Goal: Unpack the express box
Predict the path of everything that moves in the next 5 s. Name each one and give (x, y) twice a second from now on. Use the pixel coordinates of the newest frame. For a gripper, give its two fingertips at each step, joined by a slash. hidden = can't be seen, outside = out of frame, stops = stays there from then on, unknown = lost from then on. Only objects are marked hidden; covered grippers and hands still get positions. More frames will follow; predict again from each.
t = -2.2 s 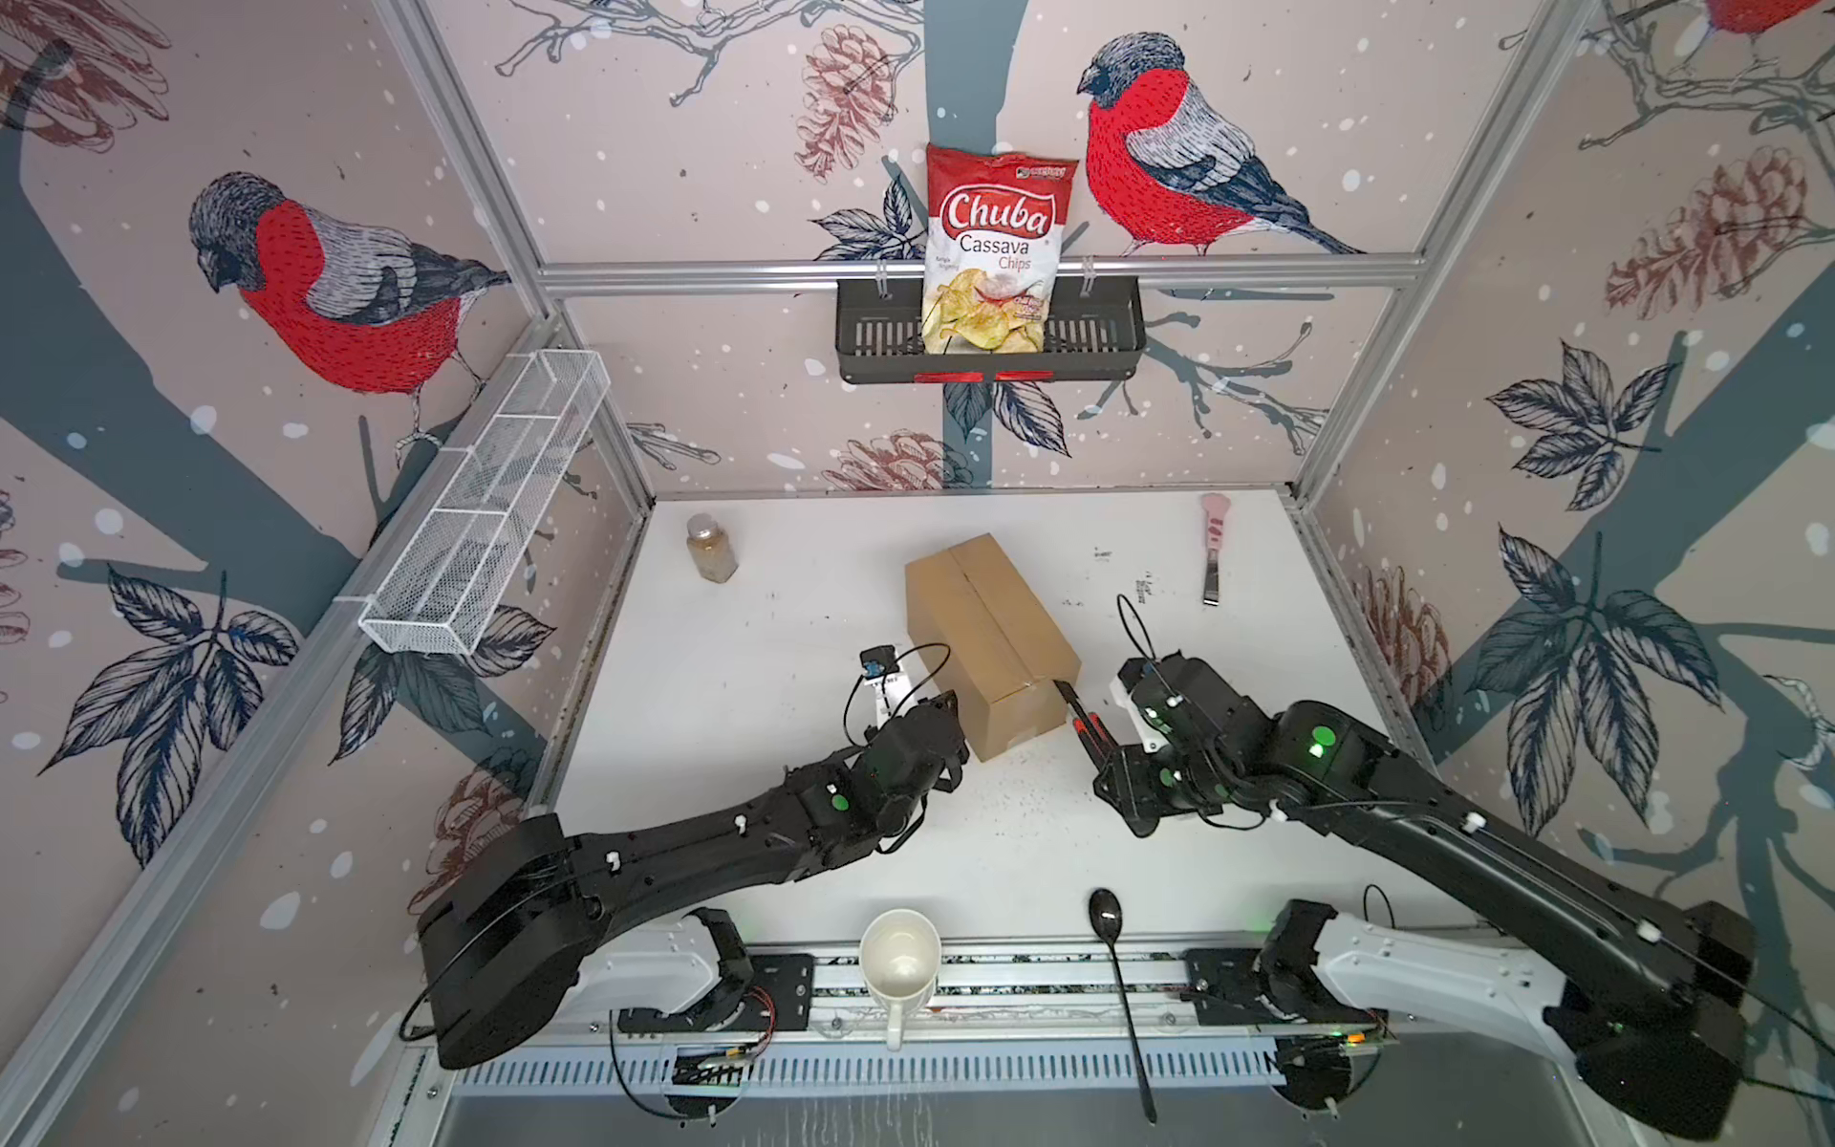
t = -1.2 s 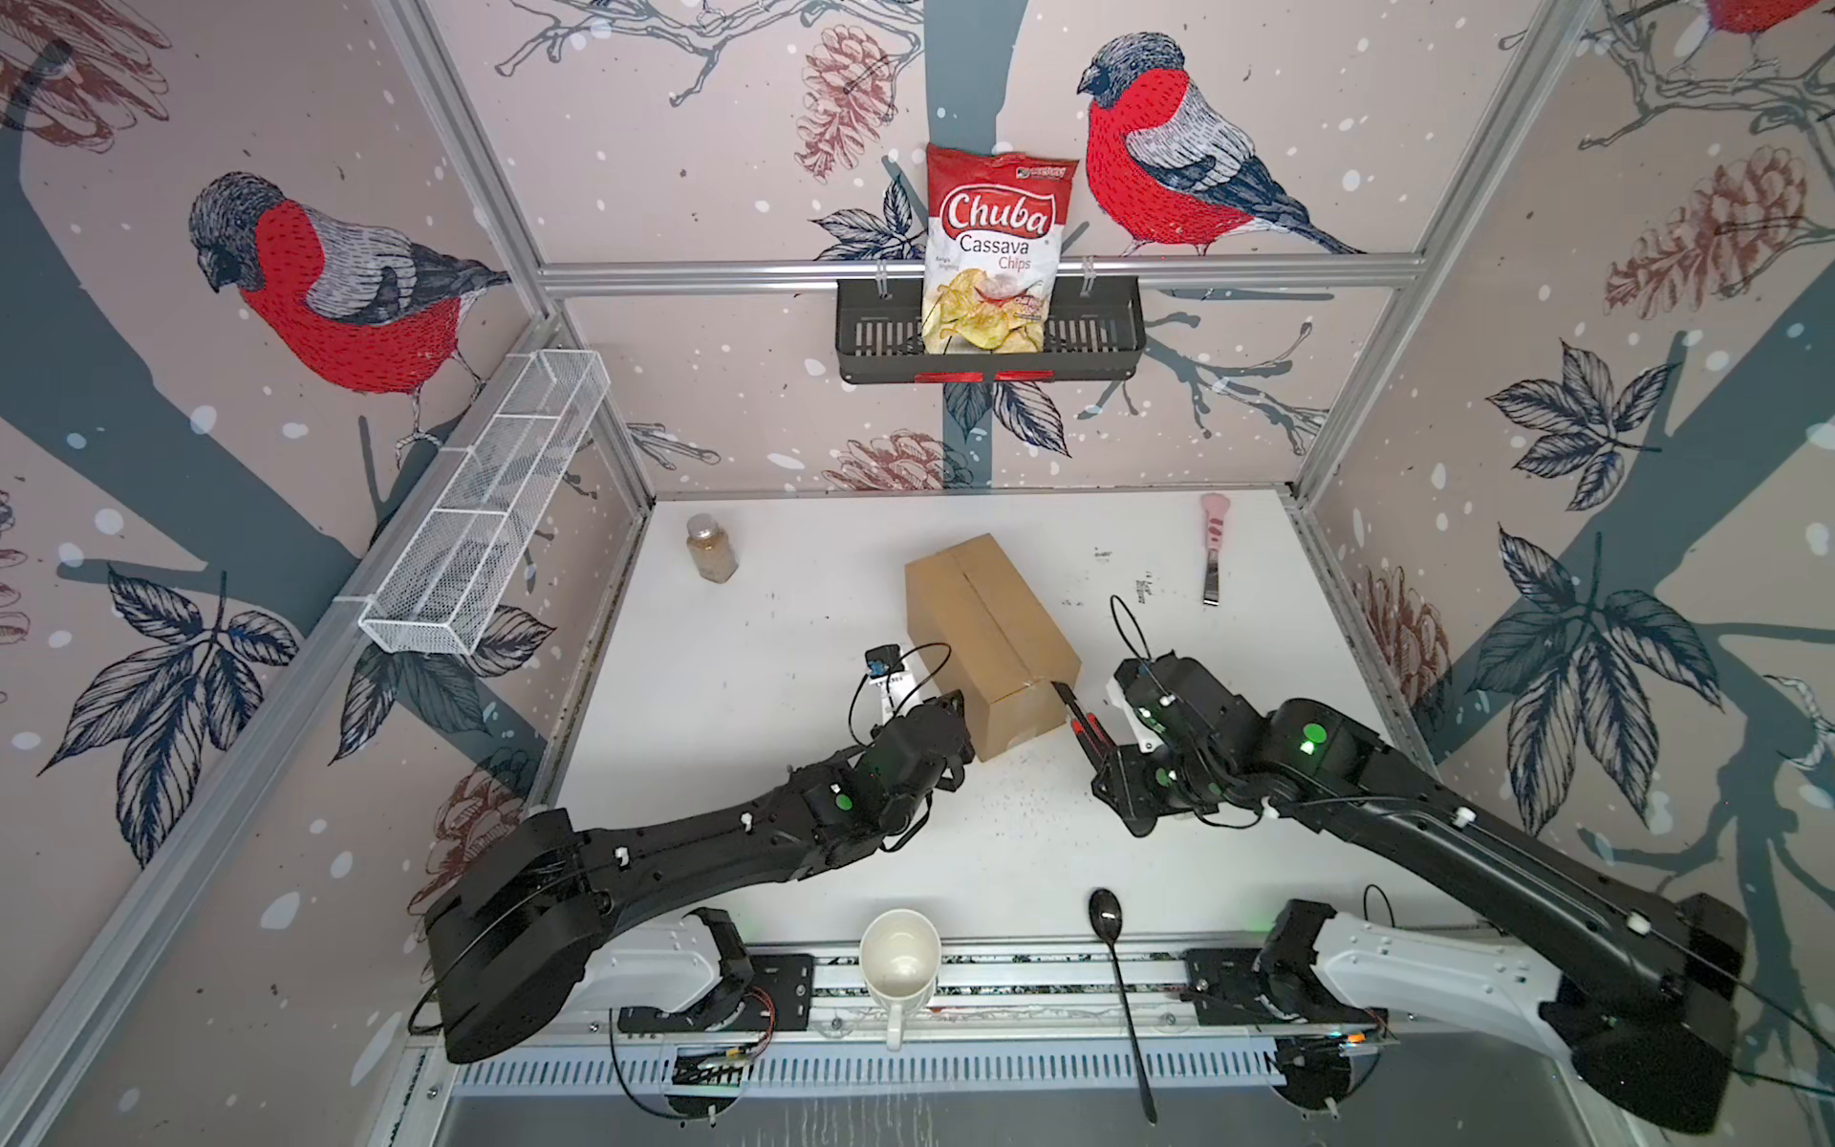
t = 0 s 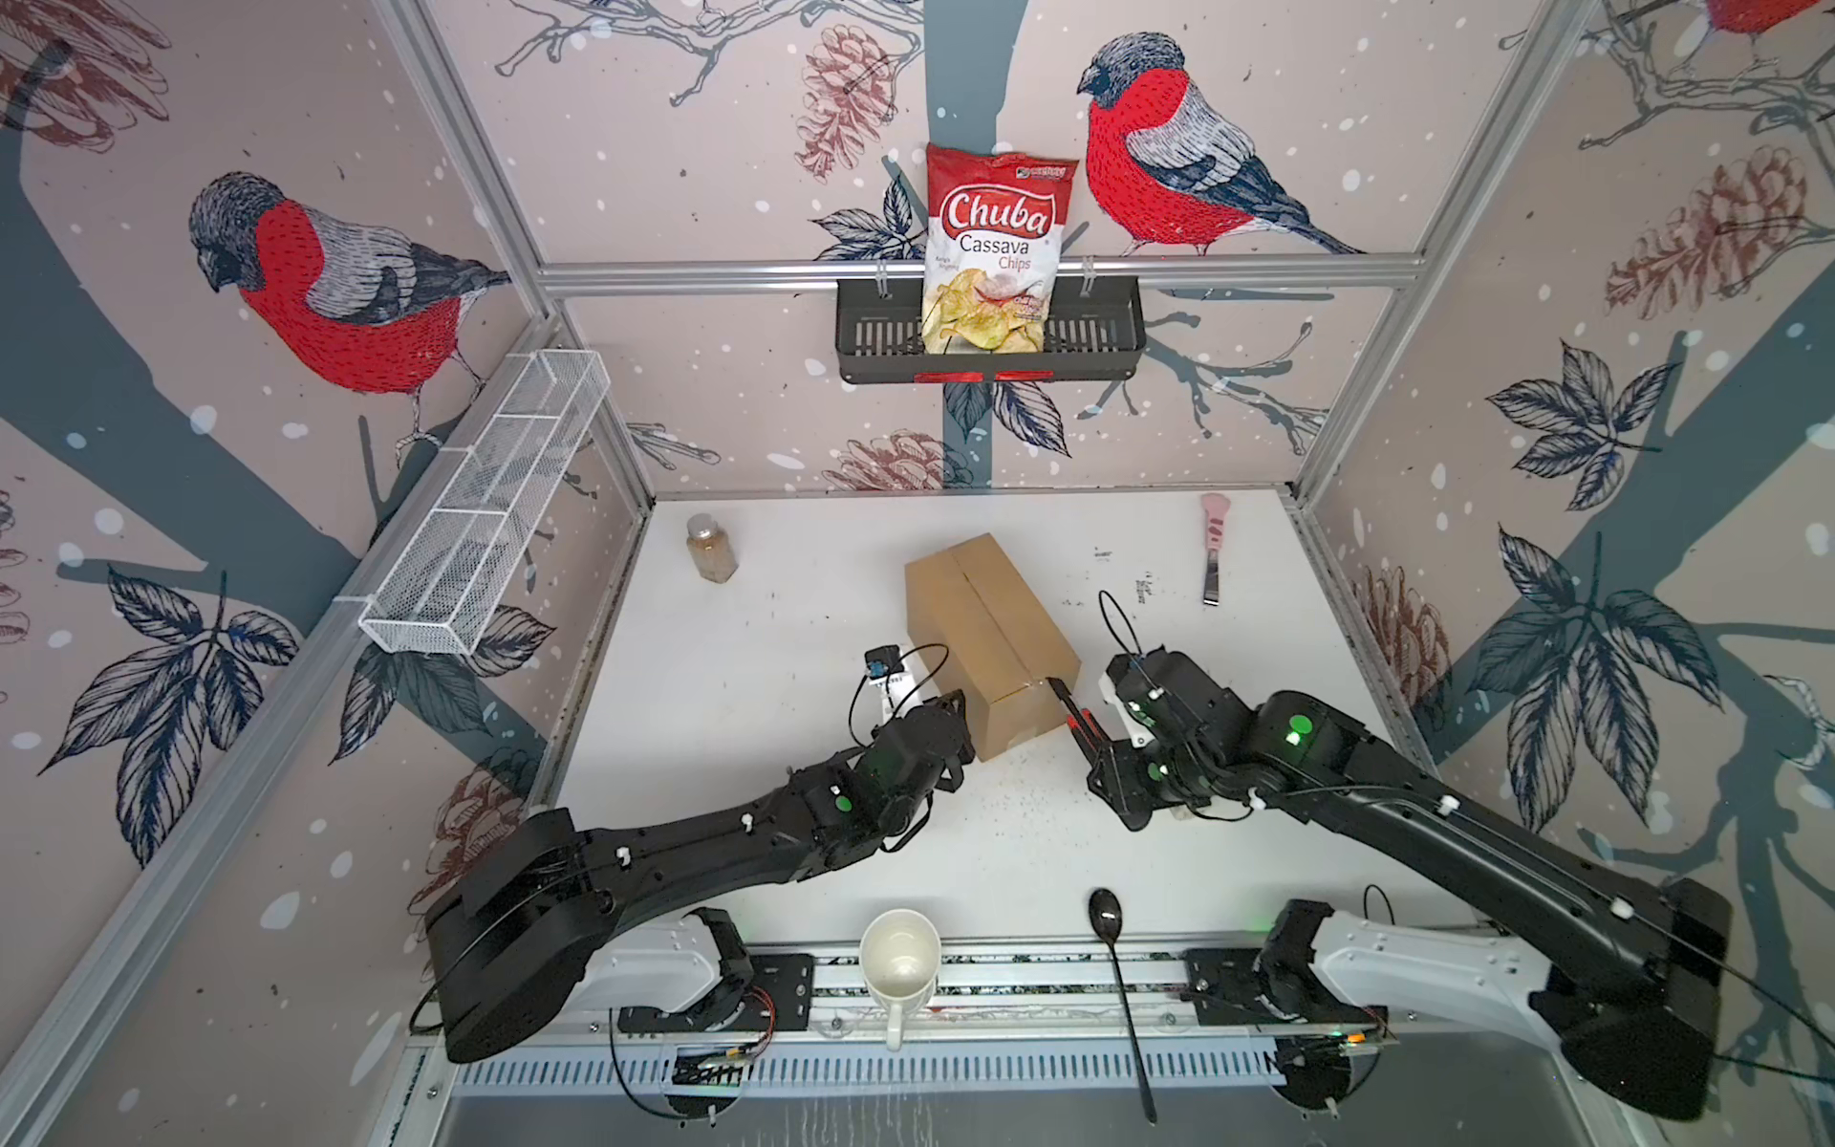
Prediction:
brown cardboard box: (992, 642) (992, 642) (992, 642) (992, 642) (992, 642) (997, 641) (1008, 638) (1017, 637) (1028, 639) (1039, 643) (1043, 651)
robot's left gripper: (940, 700)/(962, 695) (940, 700)/(961, 695) (941, 700)/(962, 694) (941, 700)/(962, 695) (942, 700)/(962, 695) (952, 696)/(972, 691) (961, 689)/(981, 685) (964, 687)/(983, 683) (966, 686)/(985, 681) (976, 687)/(995, 683) (972, 669)/(992, 665)
robot's right gripper: (1092, 783)/(1118, 779) (1093, 784)/(1119, 779) (1095, 788)/(1121, 783) (1091, 785)/(1117, 780) (1084, 780)/(1110, 776) (1078, 781)/(1103, 775) (1075, 783)/(1101, 777) (1071, 784)/(1097, 778) (1068, 785)/(1093, 779) (1054, 784)/(1079, 777) (1073, 797)/(1098, 789)

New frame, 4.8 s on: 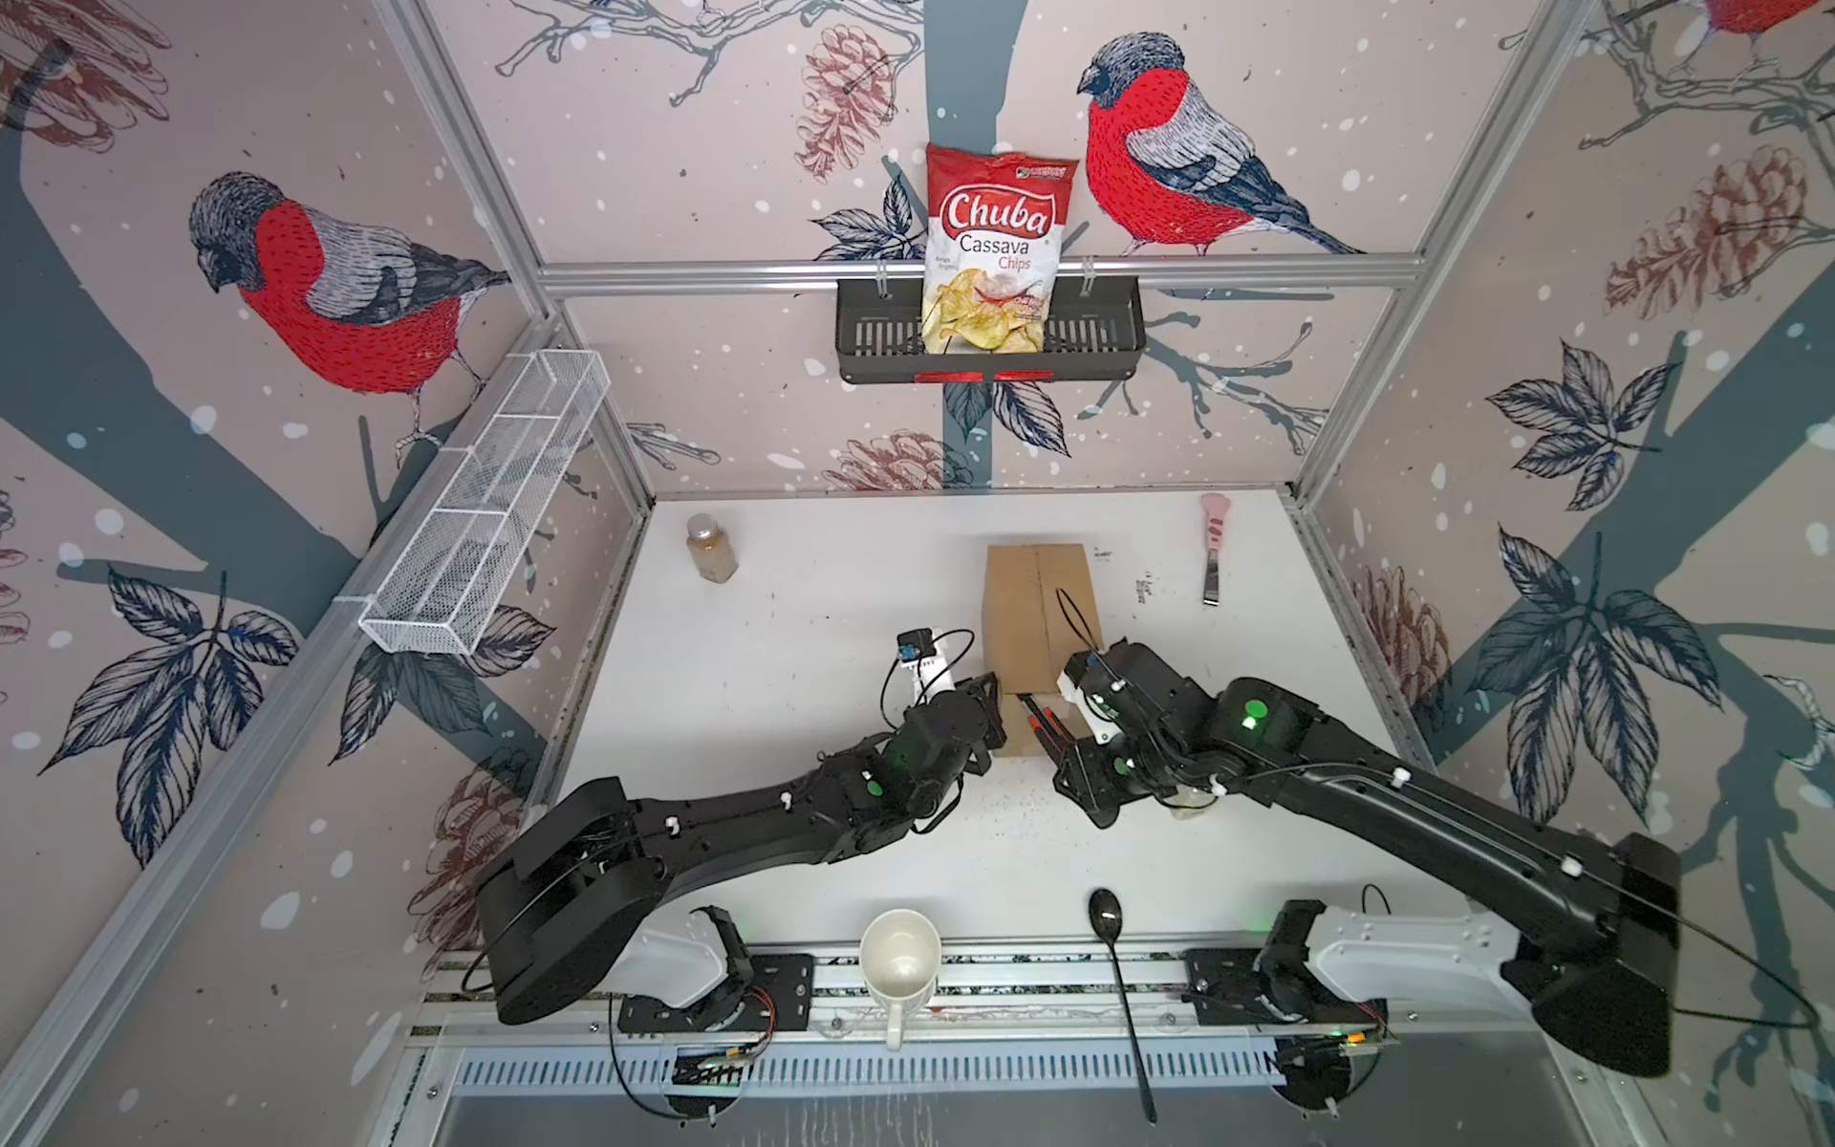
red and black utility knife: (1067, 754) (1091, 779) (1111, 794) (1121, 798) (1130, 796) (1117, 774) (1104, 753) (1101, 748) (1110, 760) (1126, 726) (1144, 679)
robot's left gripper: (975, 681)/(994, 677) (979, 657)/(998, 653) (1010, 648)/(1057, 644) (1092, 657)/(1138, 671) (1129, 669)/(1164, 683) (1066, 670)/(1101, 677) (1036, 740)/(1068, 747) (1062, 738)/(1088, 743) (1041, 710)/(1066, 710) (1010, 705)/(1035, 703) (958, 683)/(984, 678)
robot's right gripper: (1058, 784)/(1083, 777) (1086, 813)/(1111, 806) (1112, 831)/(1137, 825) (1114, 830)/(1139, 824) (1126, 837)/(1152, 832) (1110, 812)/(1136, 808) (1095, 785)/(1121, 780) (1091, 783)/(1117, 778) (1105, 801)/(1131, 796) (1127, 774)/(1154, 771) (1150, 677)/(1176, 680)

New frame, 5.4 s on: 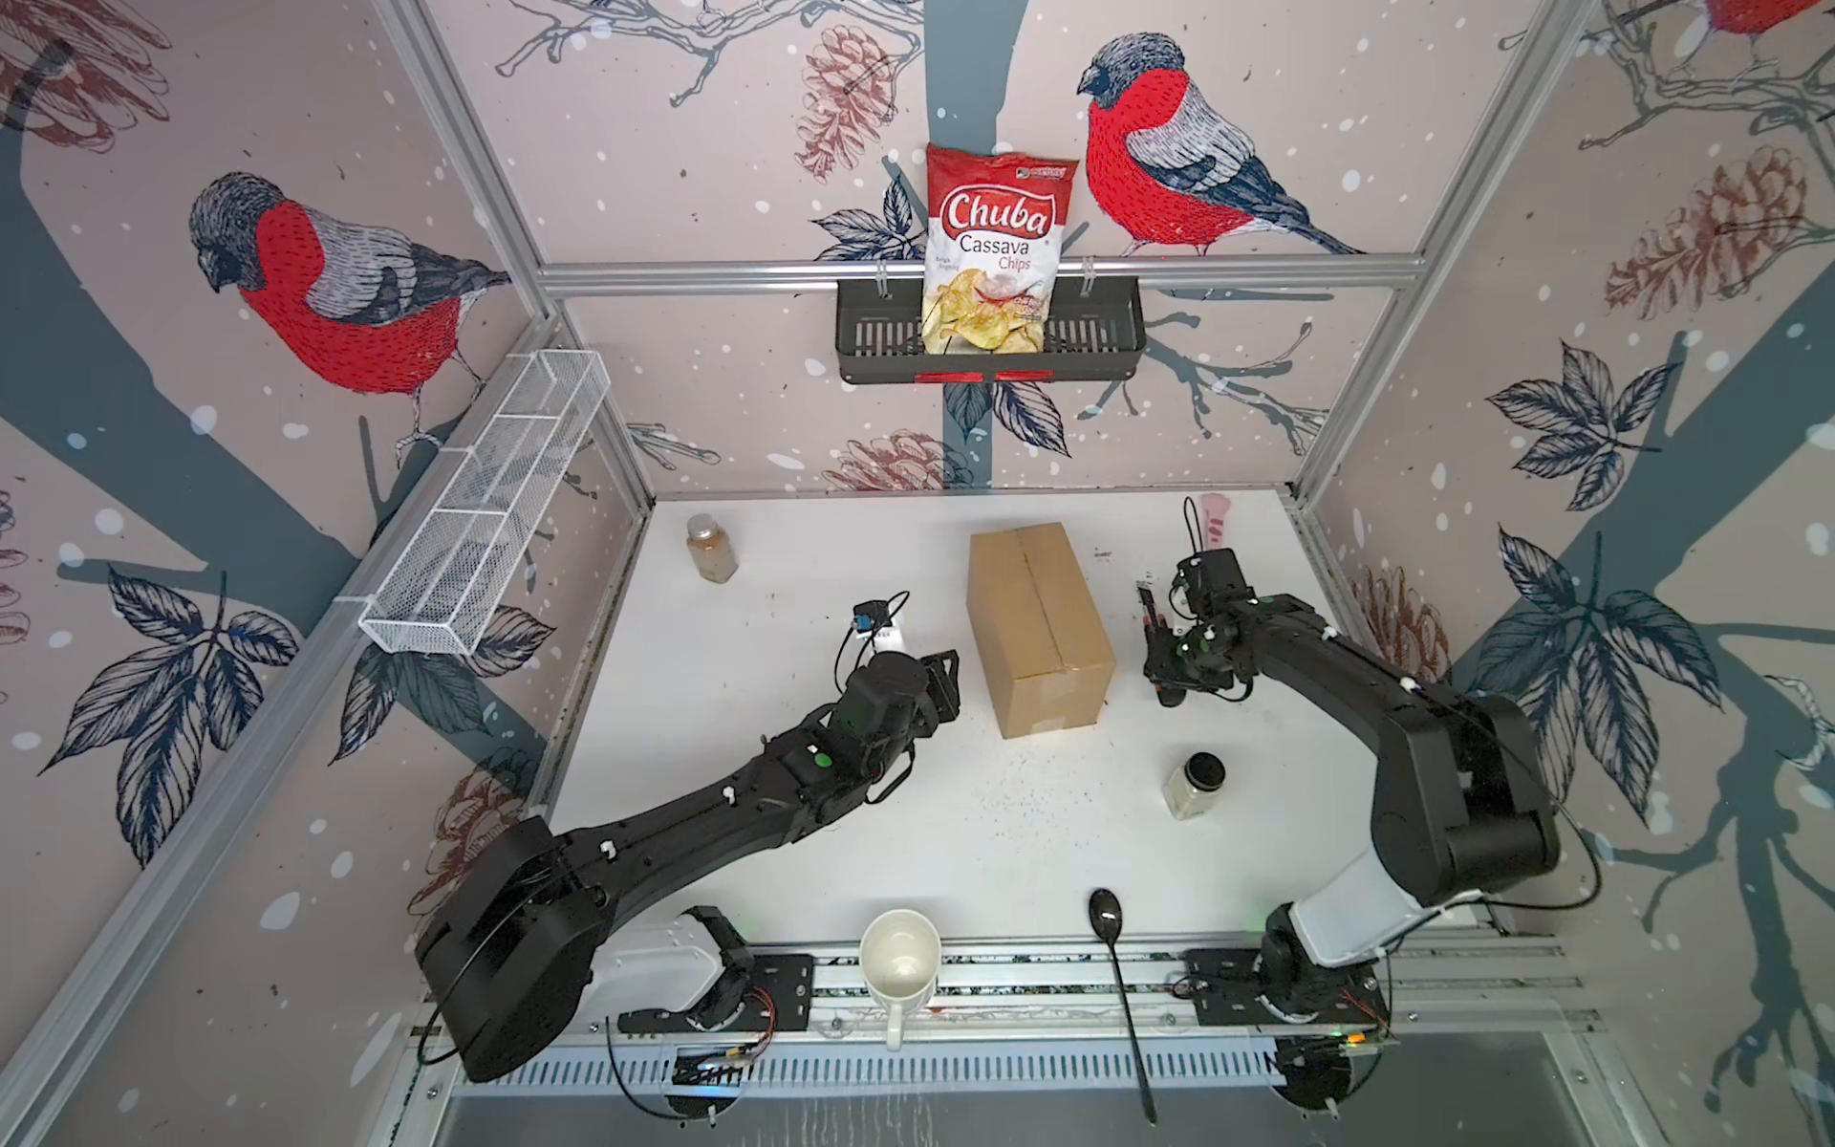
brown cardboard box: (1041, 628) (1036, 628) (999, 638) (978, 645) stops
red and black utility knife: (1158, 642) (1119, 644) (1087, 646) (1100, 632) (1117, 630) (1120, 637) stops
robot's left gripper: (930, 661)/(955, 655) (939, 643)/(964, 637) (887, 585)/(912, 577) (888, 619)/(913, 612) (888, 632)/(913, 625) (882, 633)/(908, 626) (868, 620)/(891, 613) (898, 600)/(917, 594) (876, 535)/(896, 529) (878, 585)/(901, 580) (878, 697)/(900, 688)
robot's right gripper: (1146, 672)/(1170, 675) (1109, 664)/(1131, 667) (1047, 690)/(1068, 692) (1093, 643)/(1114, 649) (1108, 666)/(1129, 671) (1109, 660)/(1136, 664) (1116, 653)/(1151, 657) (1051, 669)/(1058, 669) (1006, 713)/(1012, 712) (1107, 571)/(1115, 572) (1084, 574)/(1089, 574)

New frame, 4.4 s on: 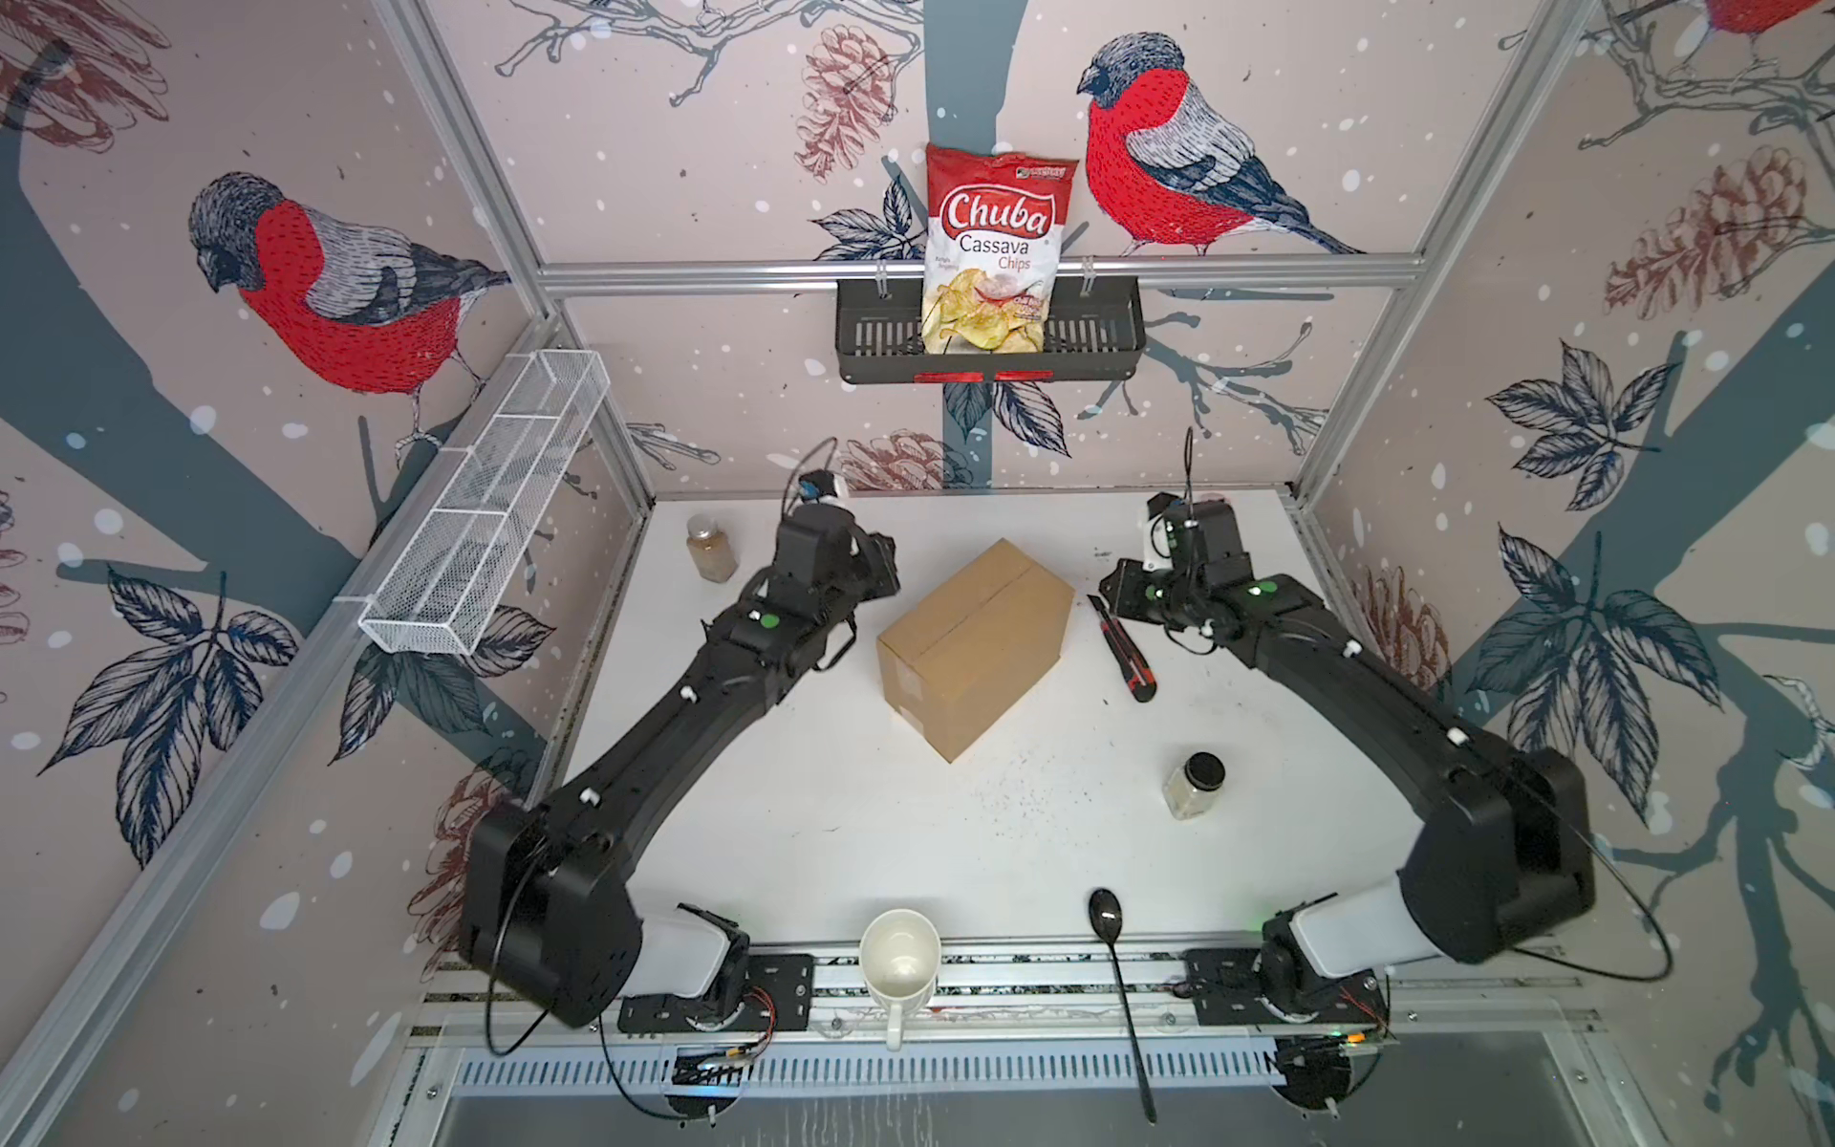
robot's left gripper: (868, 548)/(891, 543) (875, 697)/(897, 689) (875, 680)/(896, 671) (816, 653)/(837, 642) (825, 623)/(846, 612) (882, 675)/(903, 666) (876, 667)/(896, 658) (865, 648)/(889, 637) (865, 645)/(889, 635) (868, 634)/(895, 623) (940, 600)/(978, 595)
robot's right gripper: (1102, 586)/(1109, 588) (1089, 570)/(1094, 571) (1073, 609)/(1079, 609) (1057, 679)/(1065, 678) (1087, 598)/(1095, 599) (1040, 603)/(1048, 603) (1044, 615)/(1065, 614) (1100, 636)/(1133, 636) (1115, 664)/(1149, 665) (1125, 668)/(1142, 668) (1116, 638)/(1138, 637)

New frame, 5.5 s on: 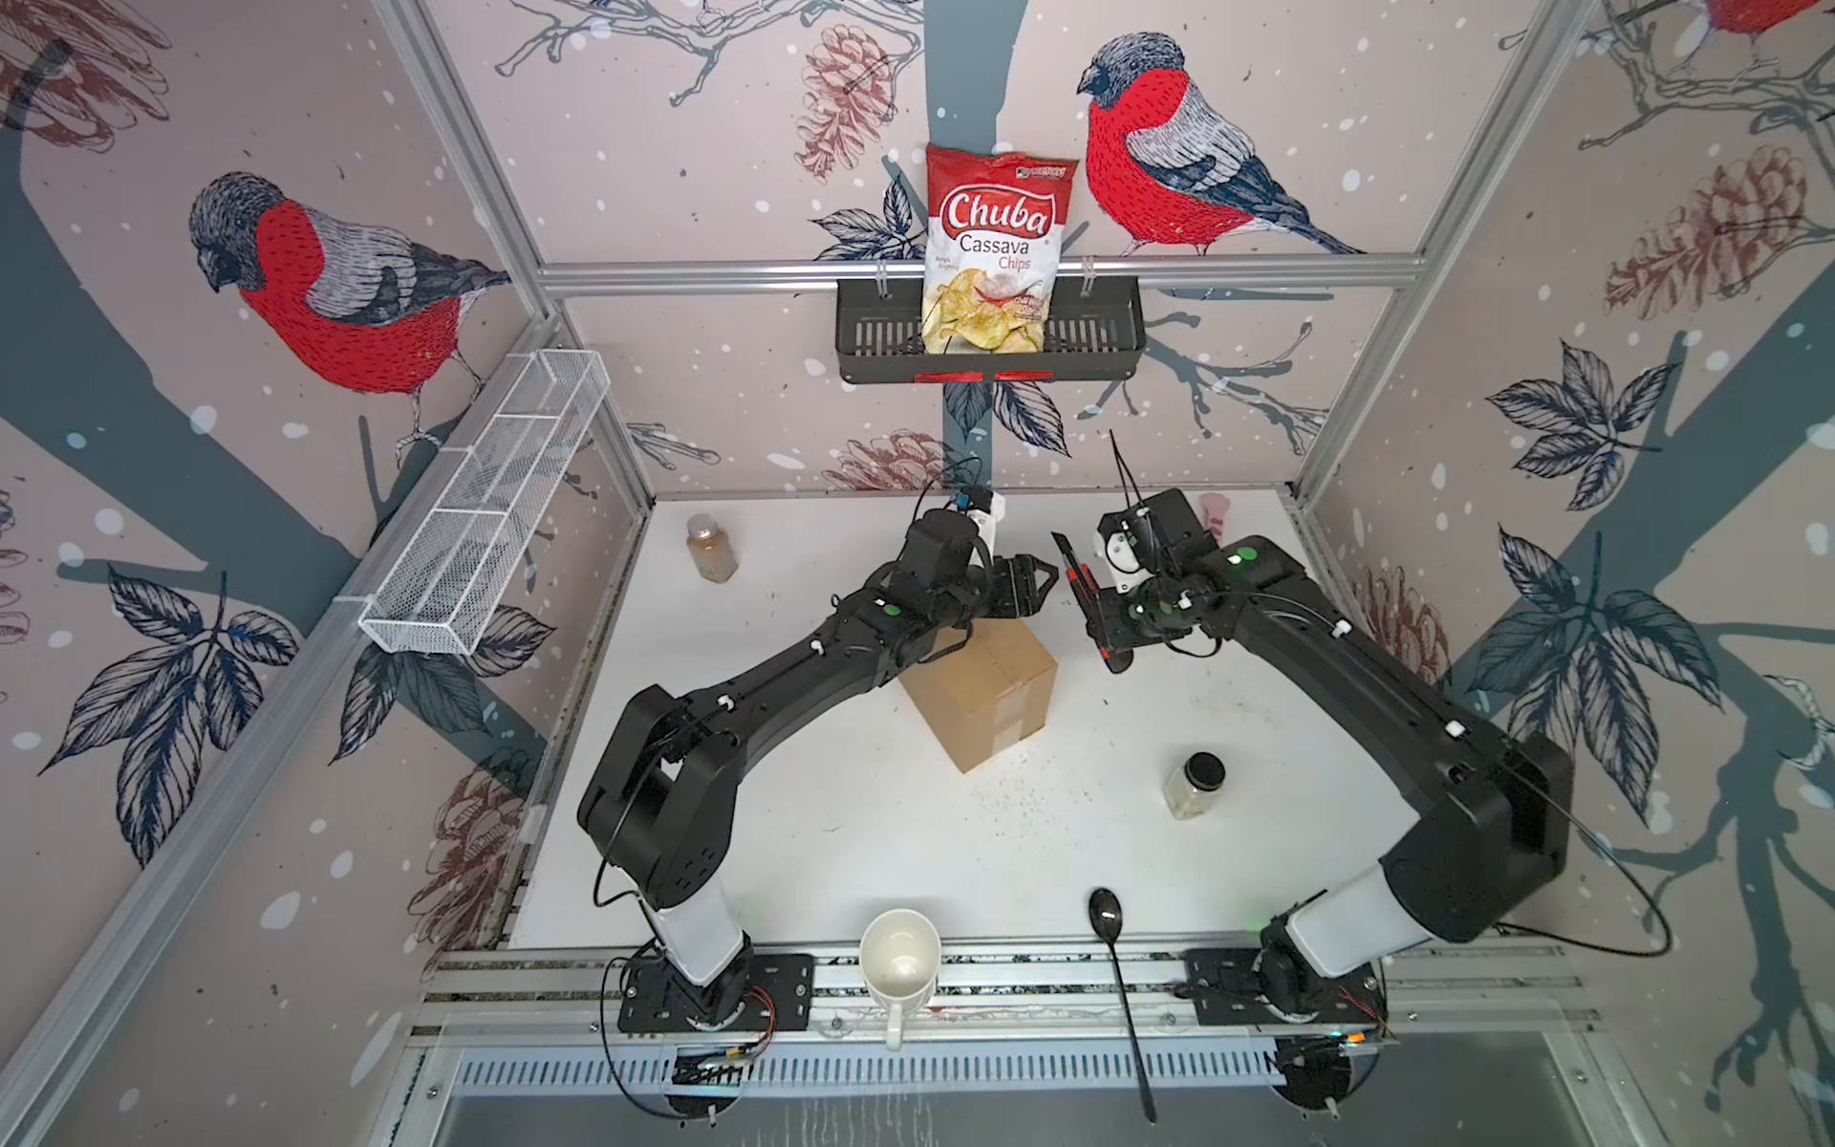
red and black utility knife: (1092, 602) (1083, 608) (1081, 604) (1080, 599) (1079, 599) (1078, 599) (1078, 599) (1084, 602) (1112, 668) (1124, 725) (1108, 756)
robot's left gripper: (1019, 574)/(1057, 573) (1057, 576)/(1086, 572) (1079, 572)/(1090, 569) (1088, 563)/(1093, 561) (1082, 568)/(1087, 566) (1082, 559)/(1087, 556) (1082, 560)/(1087, 556) (1066, 568)/(1084, 557) (1018, 584)/(1052, 574) (928, 641)/(975, 630) (882, 680)/(927, 667)
robot's right gripper: (1091, 630)/(1114, 626) (1079, 635)/(1102, 629) (1077, 633)/(1100, 628) (1080, 630)/(1103, 625) (1073, 618)/(1108, 609) (1061, 617)/(1095, 607) (1067, 617)/(1087, 610) (1070, 624)/(1092, 618) (1101, 682)/(1126, 676) (1119, 753)/(1145, 745) (1099, 785)/(1125, 775)

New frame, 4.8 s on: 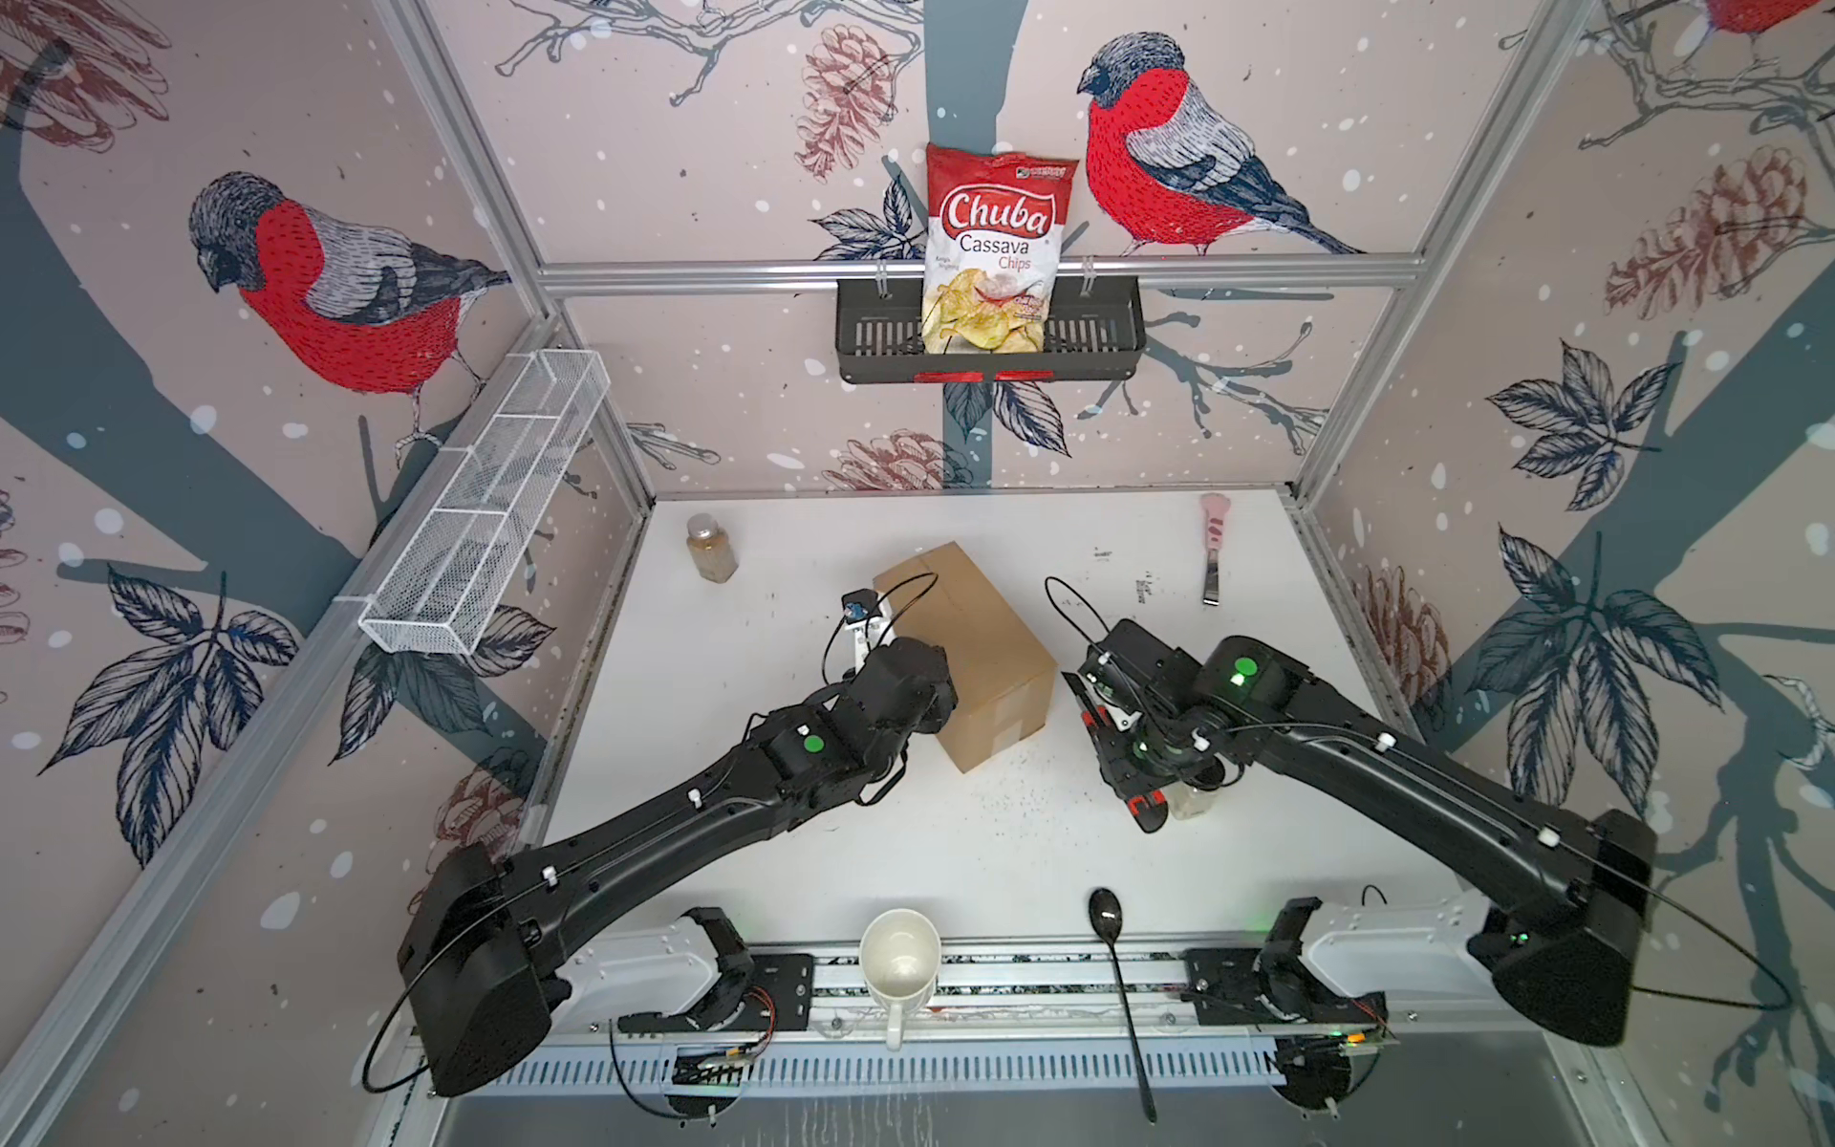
red and black utility knife: (1115, 751) (1098, 763) (1094, 761) (1092, 760) (1092, 760) (1090, 757) (1087, 754) (1084, 751) (1080, 748) stops
robot's left gripper: (895, 665)/(942, 653) (875, 698)/(920, 685) (883, 705)/(925, 691) (887, 704)/(929, 690) (888, 703)/(929, 690) (891, 702)/(931, 688) stops
robot's right gripper: (1107, 775)/(1133, 765) (1088, 787)/(1114, 777) (1081, 782)/(1107, 772) (1080, 780)/(1106, 770) (1082, 781)/(1108, 770) (1080, 779)/(1107, 769) (1074, 773)/(1101, 762) stops

